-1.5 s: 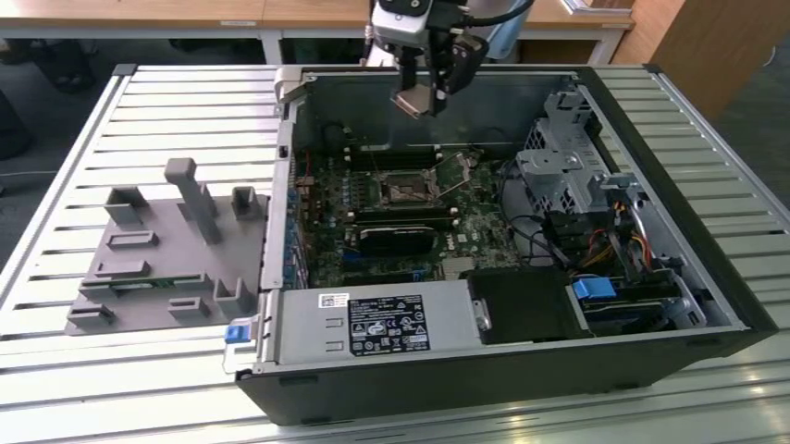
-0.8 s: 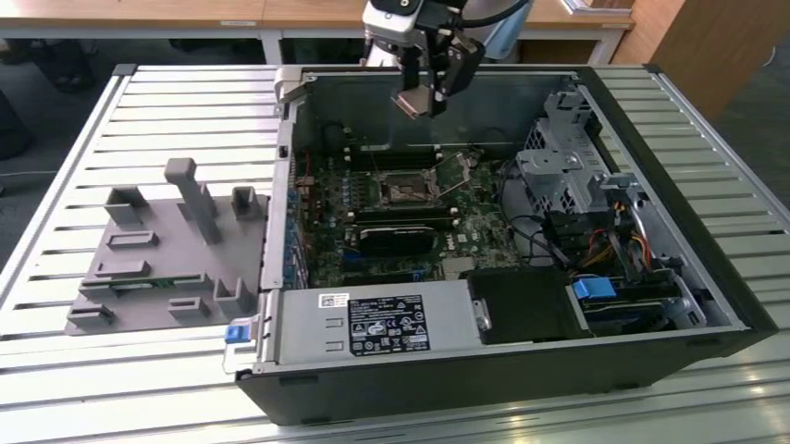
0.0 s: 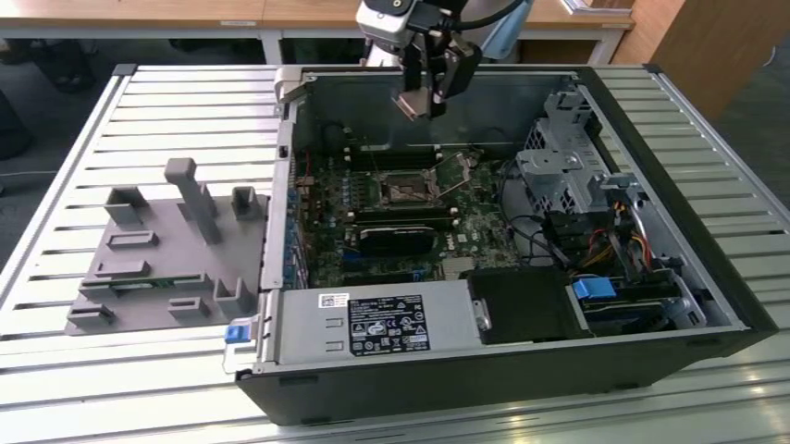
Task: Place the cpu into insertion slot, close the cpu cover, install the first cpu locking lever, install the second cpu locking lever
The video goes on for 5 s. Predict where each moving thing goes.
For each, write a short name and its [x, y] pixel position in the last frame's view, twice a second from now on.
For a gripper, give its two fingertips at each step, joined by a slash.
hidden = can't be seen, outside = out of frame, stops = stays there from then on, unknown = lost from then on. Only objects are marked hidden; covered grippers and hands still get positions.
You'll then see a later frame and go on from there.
square silver CPU: [415, 104] [415, 105] [415, 106] [415, 108] [415, 109] [415, 110] [414, 111] [413, 114] [413, 118] [413, 122] [413, 126]
gripper: [433, 126]/[412, 105] [433, 128]/[413, 106] [433, 129]/[413, 108] [432, 131]/[413, 109] [432, 132]/[414, 110] [432, 133]/[414, 111] [431, 134]/[414, 112] [429, 137]/[414, 115] [428, 143]/[415, 121] [426, 149]/[416, 126] [425, 151]/[416, 128]

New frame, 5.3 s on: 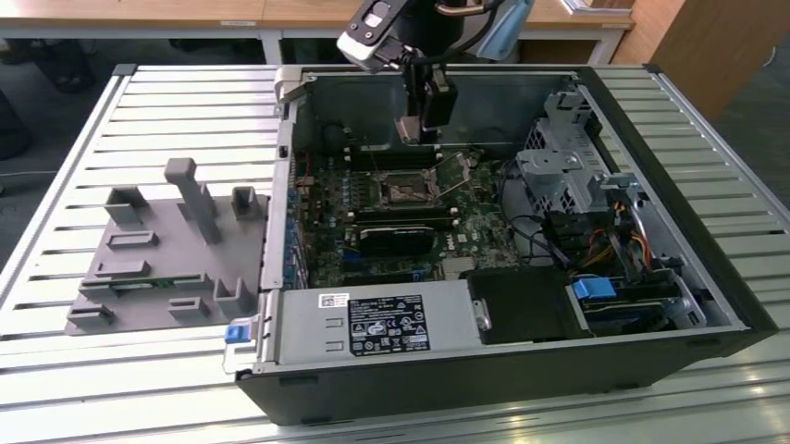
square silver CPU: [413, 128] [413, 130] [413, 132] [412, 134] [412, 138] [412, 142] [411, 146] [410, 149] [409, 153] [409, 157] [409, 160]
gripper: [425, 152]/[416, 129] [426, 154]/[416, 131] [426, 155]/[416, 133] [425, 157]/[416, 134] [424, 162]/[416, 139] [422, 166]/[415, 143] [421, 170]/[415, 147] [420, 172]/[414, 150] [419, 176]/[413, 154] [418, 179]/[413, 157] [417, 182]/[412, 160]

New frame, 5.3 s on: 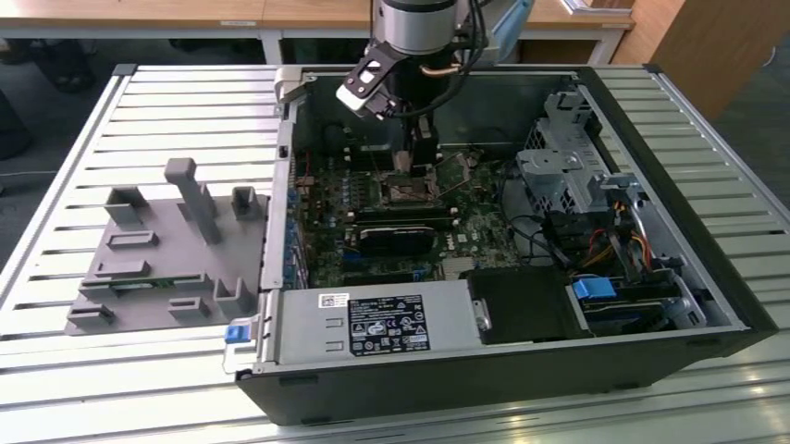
square silver CPU: [409, 162] [408, 165] [407, 167] [407, 169] [407, 172] [407, 175] [407, 178] [406, 180] stops
gripper: [416, 184]/[411, 162] [416, 187]/[411, 165] [415, 188]/[410, 166] [415, 189]/[410, 168] [414, 192]/[409, 171] [413, 196]/[408, 175] [412, 198]/[407, 177] [411, 201]/[407, 180] stops

